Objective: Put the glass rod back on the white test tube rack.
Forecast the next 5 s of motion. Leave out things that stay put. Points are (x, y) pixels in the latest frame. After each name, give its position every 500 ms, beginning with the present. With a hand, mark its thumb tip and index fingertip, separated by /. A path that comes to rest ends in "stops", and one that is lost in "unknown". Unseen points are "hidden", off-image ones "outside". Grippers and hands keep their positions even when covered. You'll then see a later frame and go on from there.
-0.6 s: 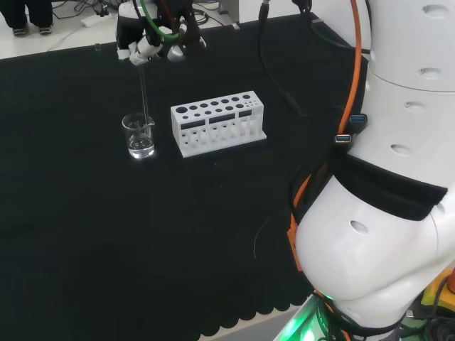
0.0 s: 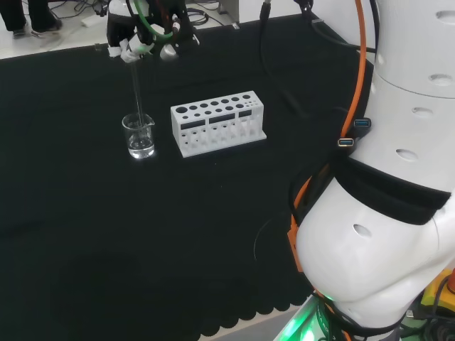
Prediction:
clear glass rod: (137, 100) (140, 88) (142, 76) (151, 58) (164, 49) (185, 42) (211, 31) (236, 28) (246, 27) (249, 30) (249, 36)
five-fingered robot hand: (128, 58)/(127, 47) (132, 44)/(131, 33) (136, 30)/(136, 20) (145, 15)/(146, 6) (159, 6)/(161, 1) outside outside outside outside outside (248, 1)/(251, 0)

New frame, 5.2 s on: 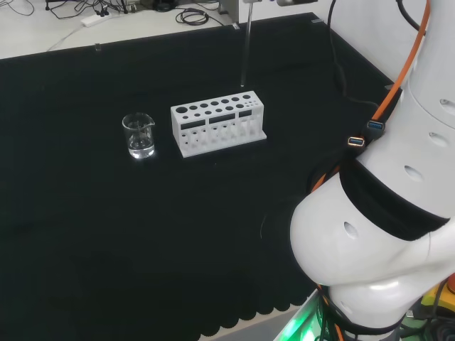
clear glass rod: (247, 40) (244, 48) (245, 53) (245, 59) (244, 62) (244, 65) (245, 67) (239, 80) (237, 87) (235, 95) (236, 97)
five-fingered robot hand: (248, 1)/(251, 0) (244, 7)/(246, 1) (244, 14)/(246, 5) (244, 20)/(246, 10) (242, 24)/(244, 14) (242, 26)/(243, 16) (243, 29)/(245, 19) (236, 43)/(237, 33) (233, 51)/(233, 41) (229, 60)/(229, 50) (230, 62)/(228, 52)

